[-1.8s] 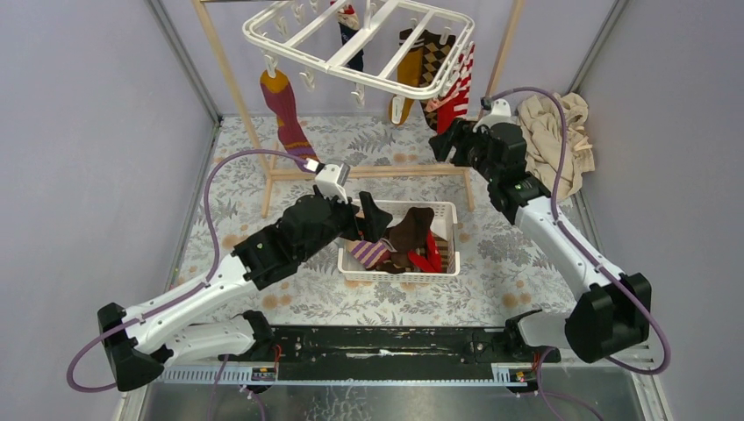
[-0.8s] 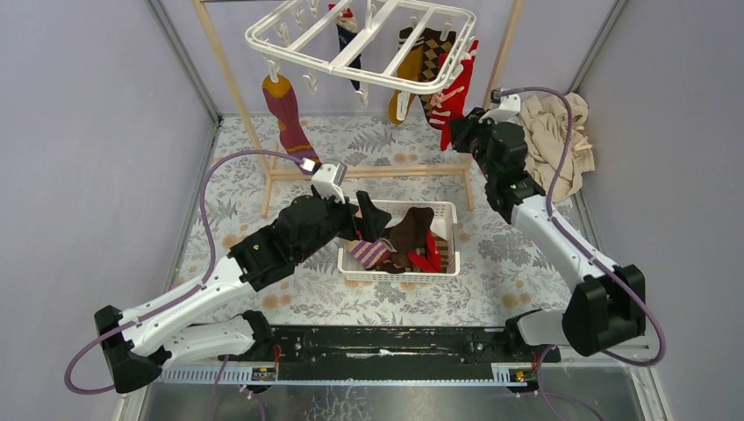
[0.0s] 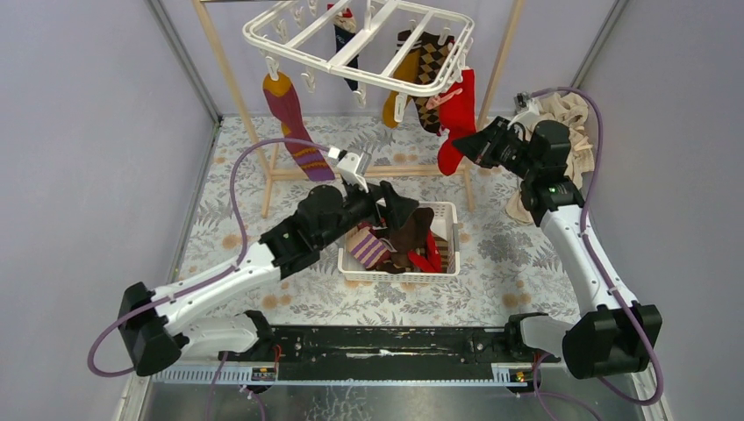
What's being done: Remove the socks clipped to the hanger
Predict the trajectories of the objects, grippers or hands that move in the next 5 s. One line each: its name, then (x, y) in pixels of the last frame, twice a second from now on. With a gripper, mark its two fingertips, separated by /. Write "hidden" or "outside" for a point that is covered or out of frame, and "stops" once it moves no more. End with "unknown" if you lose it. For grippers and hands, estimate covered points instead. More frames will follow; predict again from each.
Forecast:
red Christmas sock: (457, 120) (450, 121) (450, 120) (450, 119) (450, 119) (445, 120) (439, 123) stops
mustard yellow sock: (401, 80) (416, 79) (408, 79) stops
robot's left gripper: (389, 189)/(416, 199) (409, 168)/(431, 175) (416, 151)/(435, 158) (422, 148)/(433, 152) (433, 145)/(433, 145) (427, 150)/(427, 150) (423, 152)/(423, 152) stops
robot's right gripper: (454, 141)/(455, 141) (446, 138)/(446, 138) (443, 141)/(444, 141) (442, 143)/(442, 143) (442, 143)/(442, 143) (442, 147)/(445, 150) (460, 110)/(477, 111) (460, 80)/(479, 81) (457, 67)/(476, 67) (453, 61)/(471, 60) (443, 64)/(459, 62)

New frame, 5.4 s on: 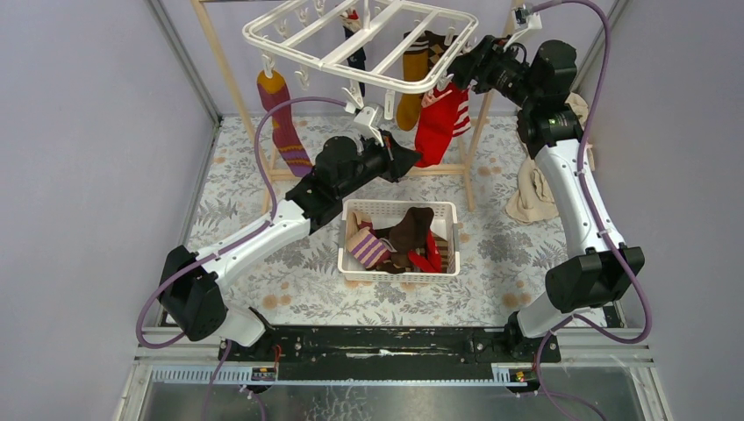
red Christmas sock: (436, 124) (428, 140) (400, 188) (392, 187) (405, 212) (418, 238) stops
robot's left gripper: (418, 151)/(418, 151) (415, 151)/(415, 151) (412, 152)/(412, 152) (398, 176)/(398, 176) (397, 208)/(397, 208) (404, 231)/(424, 239) (387, 210)/(413, 221) (376, 210)/(403, 219) (371, 206)/(399, 215) (365, 207)/(393, 216) (364, 207)/(392, 217)
robot's right gripper: (439, 63)/(455, 62) (446, 56)/(452, 55) (438, 65)/(454, 64) (437, 109)/(456, 108) (431, 152)/(449, 151) (416, 183)/(434, 181) (393, 218)/(409, 213) (398, 241)/(415, 237) (399, 172)/(425, 167) (433, 128)/(461, 132) (429, 120)/(456, 125)

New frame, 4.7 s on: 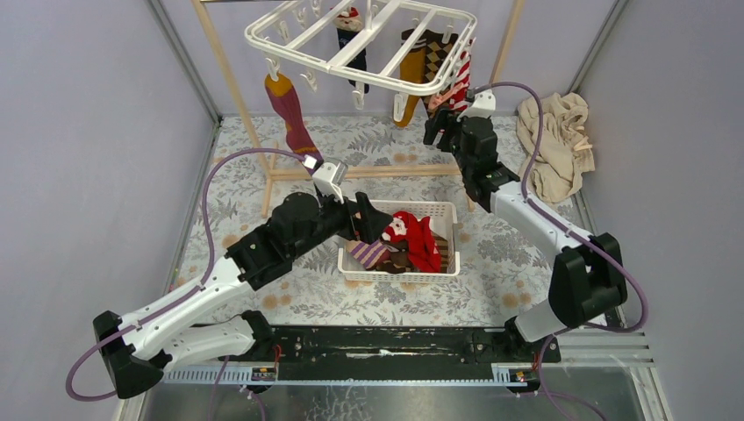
red and white striped sock: (459, 84) (458, 82) (461, 81) (461, 93) (462, 106) (450, 124) (409, 141) (365, 153) (381, 167) (395, 175) (400, 175)
purple sock with orange cuff: (291, 124) (287, 126) (290, 126) (291, 131) (290, 128) (286, 119) (285, 98) (300, 66) (337, 59) (325, 52) (317, 54)
navy Christmas sock: (353, 49) (352, 49) (352, 49) (351, 49) (350, 47) (361, 47) (379, 50) (424, 55) (451, 72) (447, 70) (440, 63)
mustard yellow sock: (408, 79) (409, 79) (408, 79) (411, 77) (409, 79) (415, 84) (420, 96) (431, 105) (440, 121) (423, 124) (424, 121)
brown argyle sock: (436, 79) (437, 79) (436, 79) (438, 77) (439, 80) (444, 87) (436, 100) (428, 133) (427, 155) (412, 146) (417, 136)
robot's right gripper: (428, 122)/(455, 126) (430, 115)/(455, 120) (445, 108)/(448, 109) (454, 108)/(454, 108) (454, 125)/(454, 125) (443, 138)/(443, 138) (393, 151)/(393, 151) (337, 158)/(337, 158) (371, 177)/(371, 177) (394, 188)/(394, 188) (390, 190)/(390, 190)

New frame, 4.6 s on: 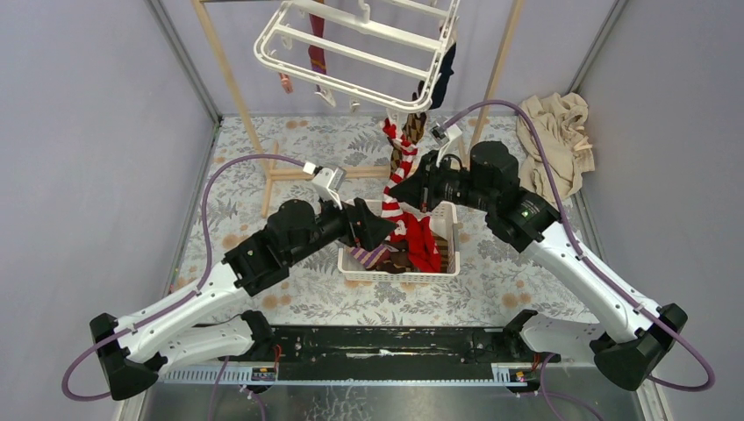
red and white striped sock: (398, 177) (401, 174) (404, 172) (407, 170) (418, 165) (430, 160) (431, 163) (429, 166) (427, 165) stops
purple sock with orange cuff: (317, 49) (317, 56) (316, 63) (315, 70) (315, 73) (316, 75) (313, 74) (308, 65) (311, 73) (310, 67) (309, 64)
navy Christmas sock: (443, 67) (439, 62) (436, 57) (433, 51) (434, 53) (436, 54) (434, 54) (424, 49) (436, 53) stops
mustard yellow sock: (416, 123) (427, 121) (438, 118) (449, 115) (445, 115) stops
brown argyle sock: (407, 142) (420, 134) (433, 126) (446, 118) (447, 121) (447, 124) (446, 124) (446, 125) (447, 127) (446, 127) (441, 131)
robot's left gripper: (370, 214)/(396, 224) (371, 214)/(397, 224) (372, 213)/(397, 224) (372, 214)/(397, 224) (369, 215)/(394, 224) (370, 216)/(395, 225) (383, 212)/(407, 223) (399, 206)/(419, 222) (408, 203)/(428, 219) (421, 206)/(427, 210) (423, 204)/(423, 204)
robot's right gripper: (391, 190)/(391, 190) (391, 191)/(391, 191) (393, 190)/(393, 190) (395, 191)/(395, 191) (412, 186)/(412, 186) (431, 183)/(431, 183) (423, 185)/(423, 185) (421, 188)/(421, 188) stops

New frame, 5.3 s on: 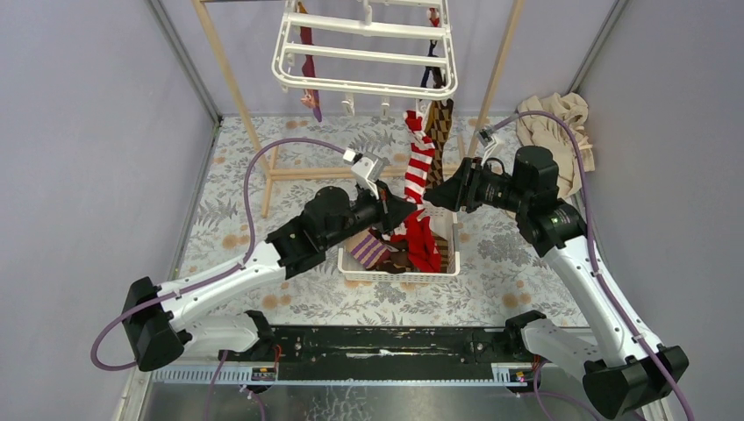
red and white striped sock: (416, 164) (414, 160) (412, 158) (410, 160) (409, 162) (407, 163) (404, 163) (402, 163) (403, 163) (401, 164) (411, 164)
purple sock with orange cuff: (309, 64) (319, 66) (320, 65) (320, 65) (317, 64) (317, 62) (319, 63) (319, 61) (321, 61) (324, 57) (326, 55)
robot's left gripper: (416, 205)/(416, 205) (409, 199)/(409, 199) (405, 194)/(405, 194) (405, 201)/(405, 201) (399, 201)/(399, 201) (398, 202)/(398, 202) (394, 202)/(394, 202) (393, 203)/(393, 203) (393, 202)/(393, 202) (393, 201)/(393, 201) (403, 199)/(403, 199)
robot's right gripper: (425, 194)/(432, 193) (440, 174)/(457, 171) (436, 156)/(458, 153) (418, 156)/(443, 152) (405, 132)/(433, 130) (393, 117)/(422, 117) (400, 108)/(426, 110) (405, 107)/(417, 107) (399, 107)/(419, 109) (410, 141)/(441, 141) (398, 196)/(420, 195)

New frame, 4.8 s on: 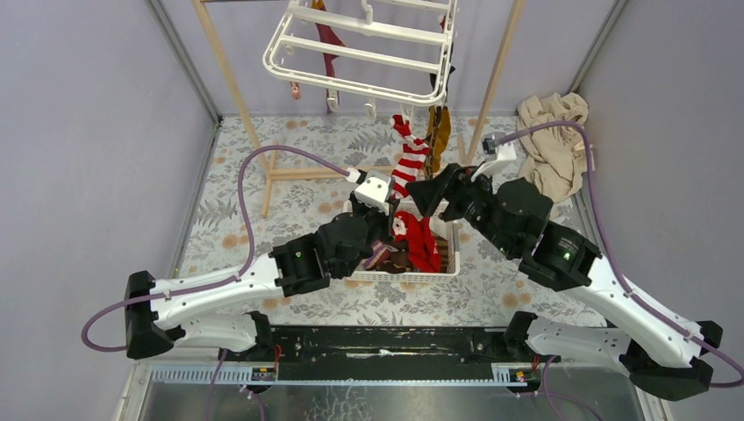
purple sock with orange cuff: (328, 55) (324, 56) (320, 58) (317, 60) (314, 63) (314, 64) (317, 60) stops
robot's left gripper: (399, 199)/(399, 199) (408, 202)/(408, 202) (404, 202)/(420, 212) (379, 159)/(416, 177) (428, 145)/(458, 159) (414, 105)/(442, 111) (411, 104)/(434, 108) (413, 108)/(432, 112) (400, 109)/(426, 114) (402, 108)/(427, 112) (405, 106)/(423, 109)
robot's right gripper: (408, 182)/(431, 180) (399, 192)/(415, 194) (412, 185)/(412, 185) (413, 188)/(413, 188) (411, 192)/(411, 192) (412, 195)/(412, 195) (410, 198)/(410, 198) stops

